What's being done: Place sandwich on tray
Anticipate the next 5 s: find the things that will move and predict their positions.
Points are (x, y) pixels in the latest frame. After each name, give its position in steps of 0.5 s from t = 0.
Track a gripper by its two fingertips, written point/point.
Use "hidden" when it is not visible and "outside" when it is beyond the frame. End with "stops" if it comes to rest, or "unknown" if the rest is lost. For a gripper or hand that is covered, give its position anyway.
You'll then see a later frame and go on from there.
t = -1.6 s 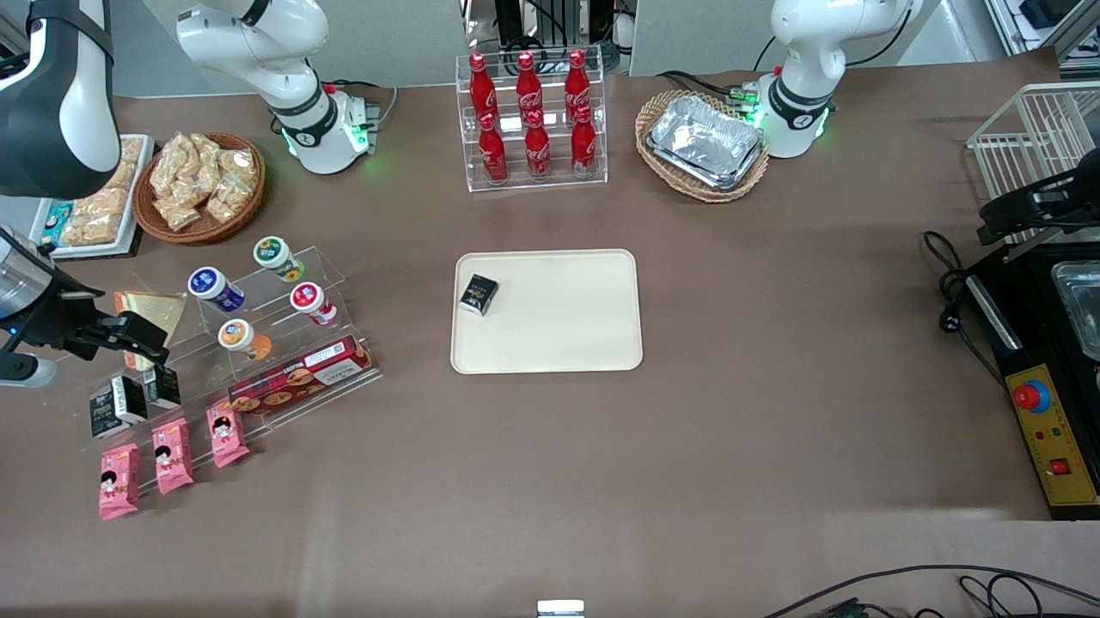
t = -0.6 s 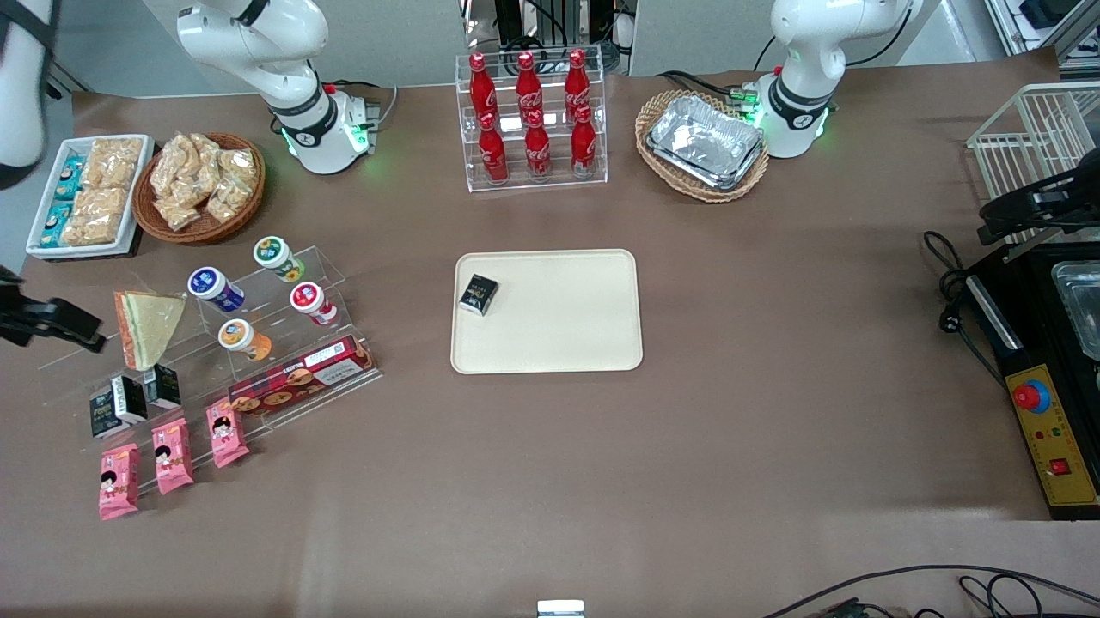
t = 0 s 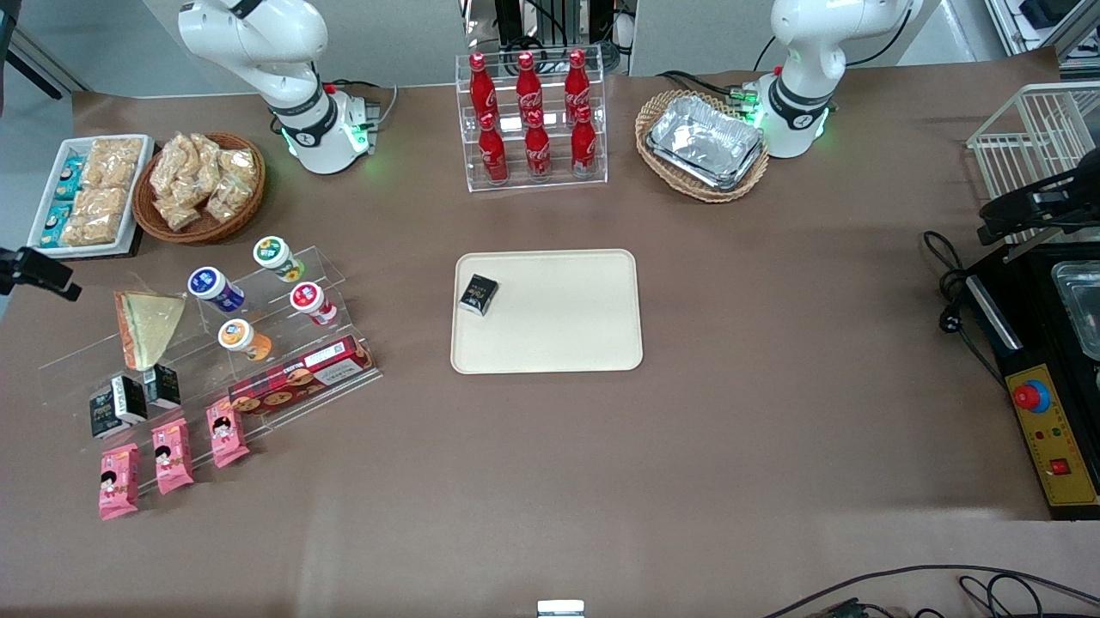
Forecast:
wrapped triangular sandwich: (148, 326) (148, 326) (148, 326) (148, 326) (148, 326) (148, 326) (151, 330) (138, 327) (87, 304) (161, 311) (296, 316)
black two-finger gripper: (76, 297)/(74, 278) (100, 298)/(98, 280) (124, 299)/(121, 283) (148, 301)/(145, 285) (167, 306)/(165, 292) (173, 311)/(171, 298) (169, 314)/(168, 301) (147, 310)/(147, 298) (92, 286)/(92, 272) (168, 291)/(168, 277) (304, 301)/(309, 289)

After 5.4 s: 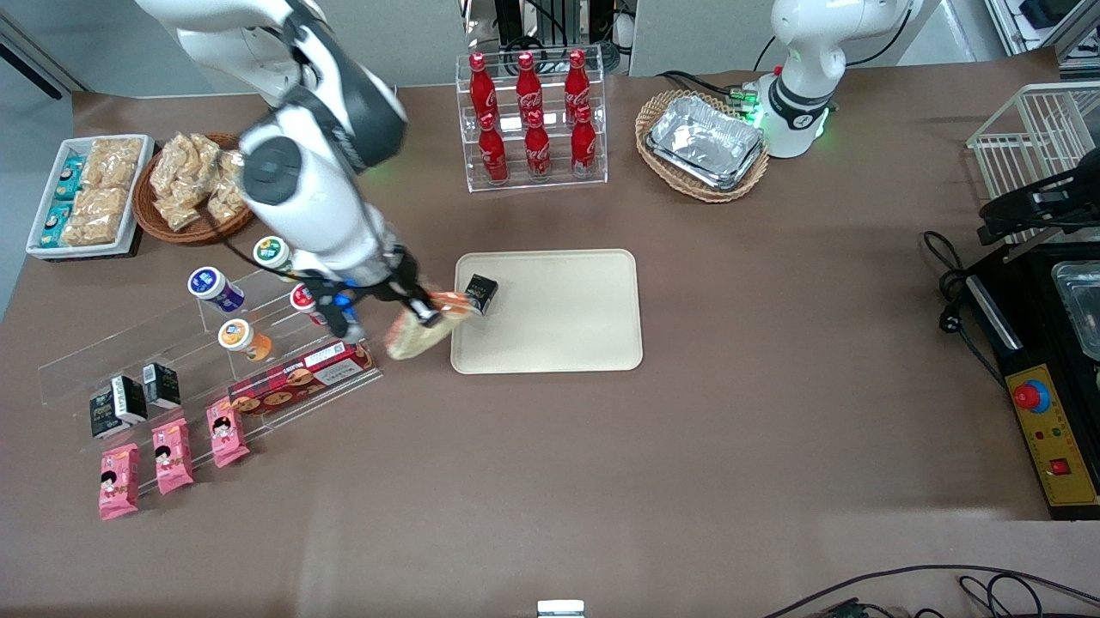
wrapped triangular sandwich: (424, 324) (502, 320) (551, 319) (552, 333) (552, 342) (549, 343) stops
black two-finger gripper: (430, 321)/(433, 307) (512, 324)/(513, 309) (555, 326)/(555, 309) (559, 342)/(557, 323) (557, 352)/(557, 333) (553, 359)/(554, 335) (550, 366)/(551, 336) (547, 372)/(548, 338) (526, 360)/(529, 330) (454, 348)/(459, 324) (327, 329)/(336, 311)

